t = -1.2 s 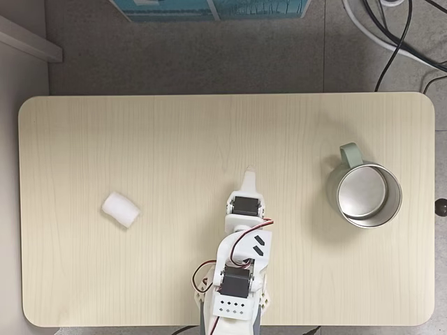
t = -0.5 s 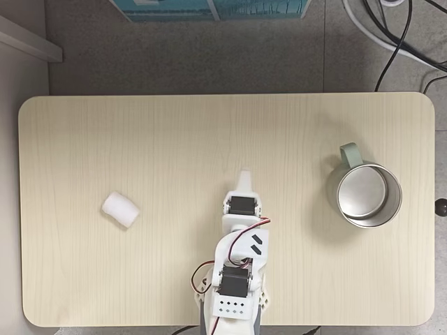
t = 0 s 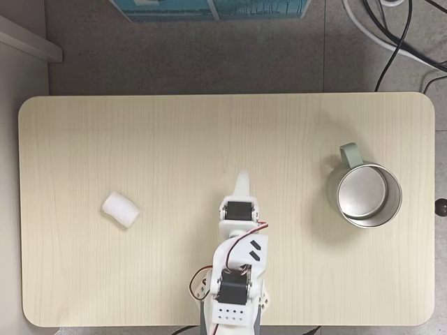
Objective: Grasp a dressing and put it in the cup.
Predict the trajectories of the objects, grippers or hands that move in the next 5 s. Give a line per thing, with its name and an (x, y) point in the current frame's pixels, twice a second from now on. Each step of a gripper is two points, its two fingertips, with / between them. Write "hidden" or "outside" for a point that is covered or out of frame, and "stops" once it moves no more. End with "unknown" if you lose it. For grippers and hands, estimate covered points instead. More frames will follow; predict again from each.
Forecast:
white dressing roll: (121, 209) (121, 209) (121, 209) (121, 209) hidden hidden hidden (141, 190) (262, 173) (357, 188) (373, 195)
white robot gripper: (243, 172)/(243, 169) (209, 173)/(212, 174) (171, 193)/(136, 192) (145, 200)/(112, 217) (144, 197)/(115, 220) (137, 199)/(116, 221) (127, 204)/(113, 217) (147, 187)/(132, 194) (273, 168)/(258, 177) (366, 180)/(354, 191) (384, 186)/(370, 198)

